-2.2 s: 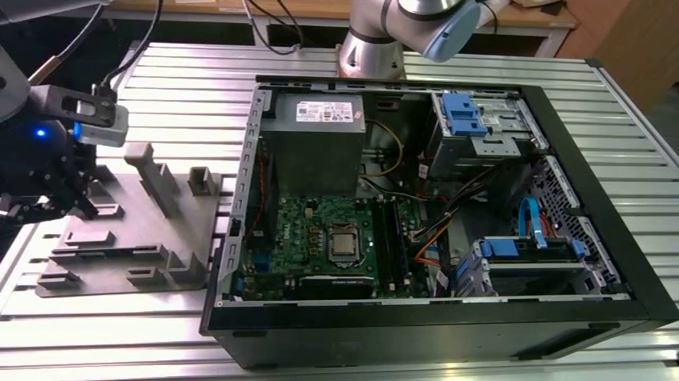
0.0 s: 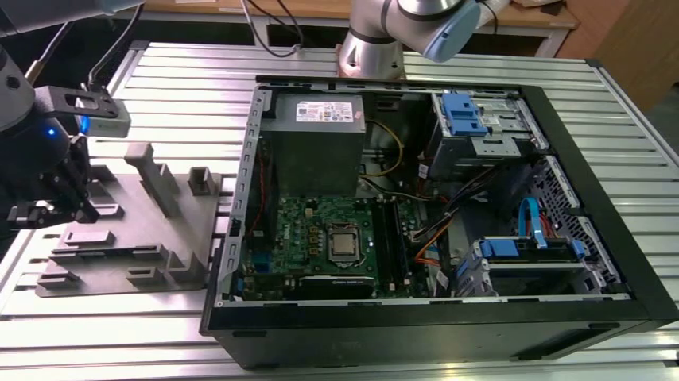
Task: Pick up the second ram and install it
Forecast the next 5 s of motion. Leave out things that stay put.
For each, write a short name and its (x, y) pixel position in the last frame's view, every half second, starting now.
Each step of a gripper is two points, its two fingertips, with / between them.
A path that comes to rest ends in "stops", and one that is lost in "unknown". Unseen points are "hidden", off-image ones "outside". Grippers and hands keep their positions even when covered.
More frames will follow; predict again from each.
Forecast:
gripper: (93, 232)/(93, 232) (93, 233)/(93, 233) (94, 237)/(94, 237) (95, 240)/(95, 240) (96, 243)/(96, 243) (97, 248)/(97, 248) (98, 253)/(98, 253) stops

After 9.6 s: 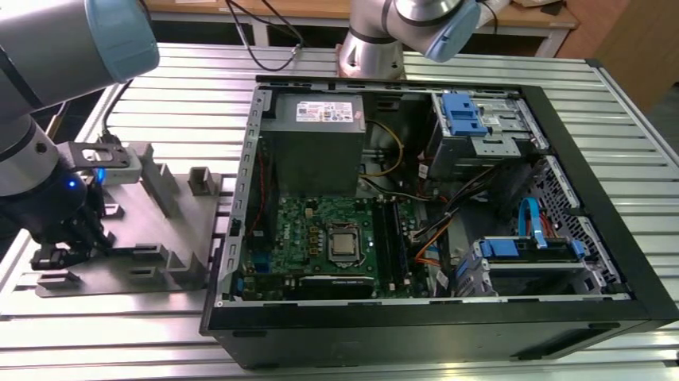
RAM stick: (108, 253) (108, 253) (108, 253) (108, 253) (108, 253) (108, 253) (108, 253) (108, 252) (104, 249) (100, 247) (97, 244)
gripper: (108, 260)/(106, 266) (108, 260)/(106, 266) (108, 260)/(106, 265) (108, 260)/(106, 265) (107, 262)/(107, 262) (107, 262)/(107, 262) (107, 262)/(107, 262) (107, 262)/(107, 262) (104, 260)/(104, 260) (101, 258)/(101, 258) (98, 255)/(98, 255)

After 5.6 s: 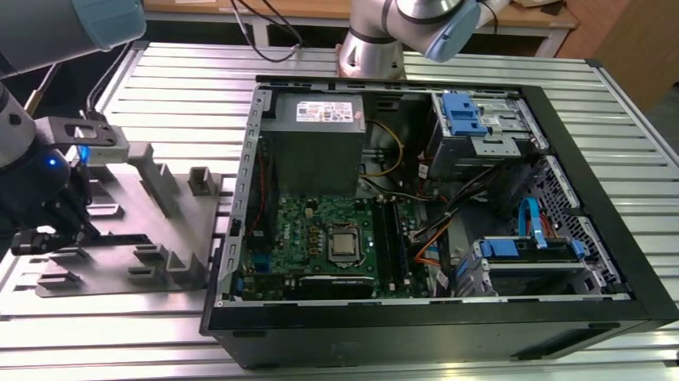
RAM stick: (92, 240) (88, 236) (84, 233) (80, 229) (77, 227) (74, 224) (71, 221) (68, 217) (65, 214) (59, 210) (53, 204)
gripper: (94, 251)/(94, 251) (91, 248)/(91, 248) (86, 244)/(86, 244) (82, 241)/(82, 241) (80, 239)/(80, 239) (78, 237)/(78, 237) (75, 234)/(75, 234) (70, 230)/(70, 230) (65, 226)/(65, 226) (60, 221)/(60, 221) (55, 217)/(55, 217)

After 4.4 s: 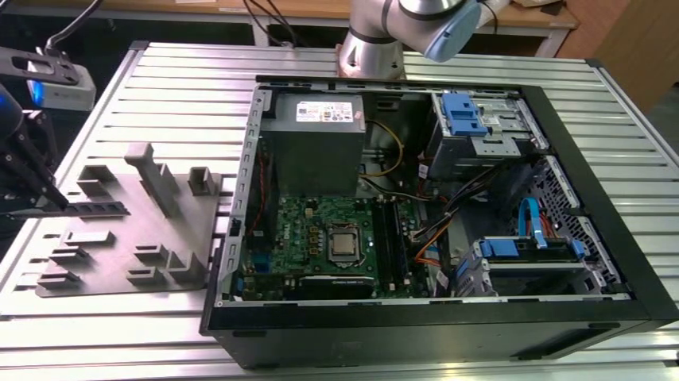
RAM stick: (60, 211) (54, 205) (49, 200) (44, 197) (38, 192) (31, 185) (25, 179) (19, 174) (12, 168) (6, 161) (4, 156)
gripper: (61, 222)/(61, 222) (56, 218)/(56, 218) (51, 214)/(51, 214) (46, 209)/(46, 209) (40, 204)/(40, 204) (34, 199)/(34, 199) (27, 193)/(27, 193) (21, 187)/(21, 187) (14, 181)/(14, 181) (7, 175)/(7, 175) outside

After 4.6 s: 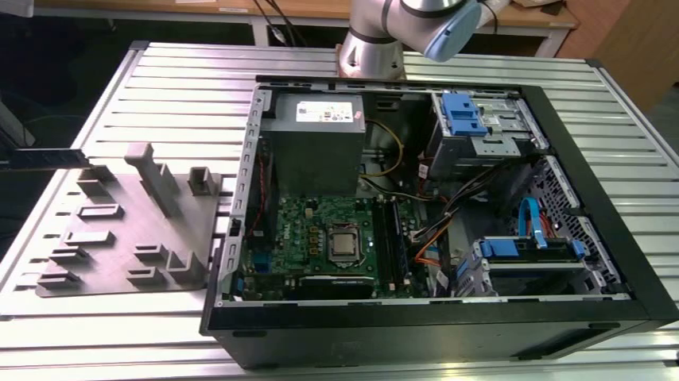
RAM stick: (5, 160) (3, 155) (1, 150) (0, 147) (1, 147) (6, 148) (7, 148) (10, 148) (20, 148) (31, 148) (42, 148)
gripper: (5, 174)/(5, 174) outside outside outside outside (6, 162)/(6, 162) (7, 162)/(7, 162) (10, 162)/(10, 162) (19, 162)/(19, 162) (31, 162)/(31, 162) (43, 162)/(43, 162)

